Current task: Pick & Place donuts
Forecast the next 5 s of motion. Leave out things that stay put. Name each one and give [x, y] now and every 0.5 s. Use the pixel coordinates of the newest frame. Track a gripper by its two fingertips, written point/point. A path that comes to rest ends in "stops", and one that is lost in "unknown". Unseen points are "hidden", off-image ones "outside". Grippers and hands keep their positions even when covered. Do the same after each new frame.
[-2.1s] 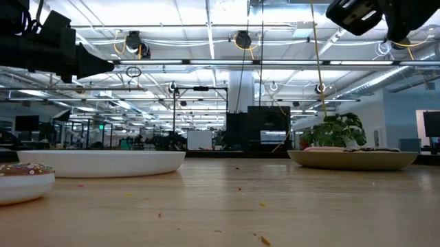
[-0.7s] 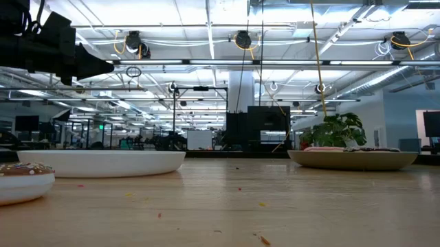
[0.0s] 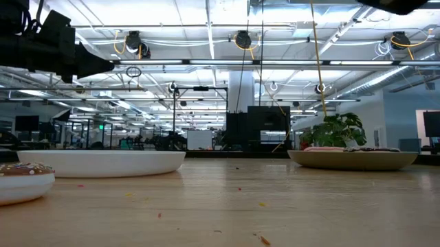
blue frosted donut: hidden hidden hidden hidden hidden hidden [376, 14] [344, 30] [318, 86] [316, 122] [319, 136]
robot's right gripper: outside outside outside outside outside outside outside [327, 13]/[327, 14] [319, 93]/[319, 93] [318, 126]/[318, 126] [322, 142]/[322, 142]

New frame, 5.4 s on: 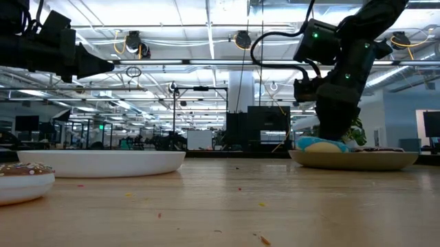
robot's left gripper: [116, 68]/[116, 67] [116, 68]/[116, 67] [116, 68]/[116, 67] [116, 68]/[116, 68] [117, 54]/[117, 54] [117, 53]/[117, 52] [113, 54]/[113, 53] [120, 30]/[119, 29] outside outside outside
robot's right gripper: [327, 144]/[328, 146] [326, 130]/[329, 134] [317, 108]/[318, 110] [318, 47]/[317, 47] [331, 37]/[331, 37] [337, 35]/[337, 35] [358, 18]/[358, 18] [358, 33]/[358, 33] [357, 20]/[357, 20] stops

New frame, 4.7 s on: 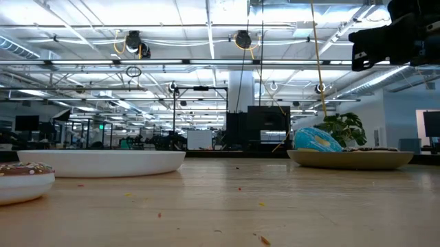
white frosted donut: hidden hidden hidden hidden hidden hidden hidden hidden [8, 94] [49, 10] [89, 28]
robot's left gripper: outside outside outside outside outside outside outside outside [2, 101]/outside [68, 19]/outside [105, 47]/[104, 30]

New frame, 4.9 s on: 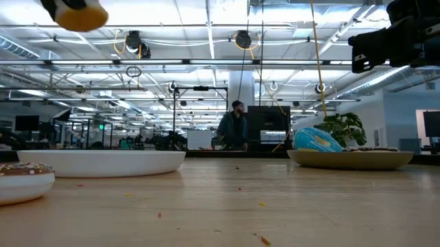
white frosted donut: [81, 15] [121, 78] [136, 132] [137, 144] hidden [128, 154] stops
robot's left gripper: [96, 33]/[90, 12] [130, 89]/[132, 84] [139, 143]/[140, 144] [139, 150]/[140, 151] [133, 156]/[135, 159] [126, 161]/[128, 166] [126, 120]/[130, 118] [121, 36]/[119, 30] outside [125, 1]/outside outside

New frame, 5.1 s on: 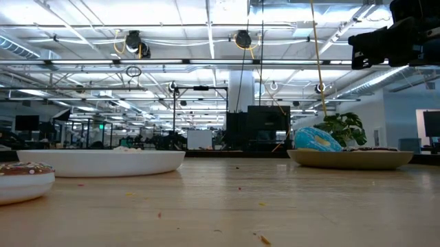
chocolate sprinkle donut: [15, 183] [15, 183] [15, 183] [15, 183] [16, 183] [17, 183] [19, 183] [21, 179] [27, 156] [51, 84] [78, 0]
robot's left gripper: outside outside [108, 72]/[96, 64] [101, 61]/[35, 23] [46, 134]/outside [42, 176]/outside [50, 181]/outside [50, 198]/outside [42, 189]/outside [88, 36]/[68, 9] [96, 5]/outside

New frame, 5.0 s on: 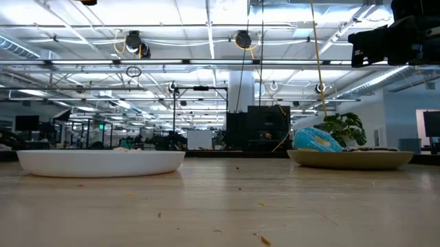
chocolate sprinkle donut: [78, 0] [80, 5] [99, 28] [108, 78] [98, 128] [93, 143] [89, 152] [87, 157] stops
robot's left gripper: [96, 5]/outside [94, 14]/outside [110, 45]/[109, 36] [111, 102]/[106, 99] [108, 147]/[104, 145] [104, 153]/[99, 152] [102, 162]/[96, 163] [100, 163]/[90, 165] [99, 144]/[82, 140] [133, 42]/[127, 27] [111, 28]/[111, 27]

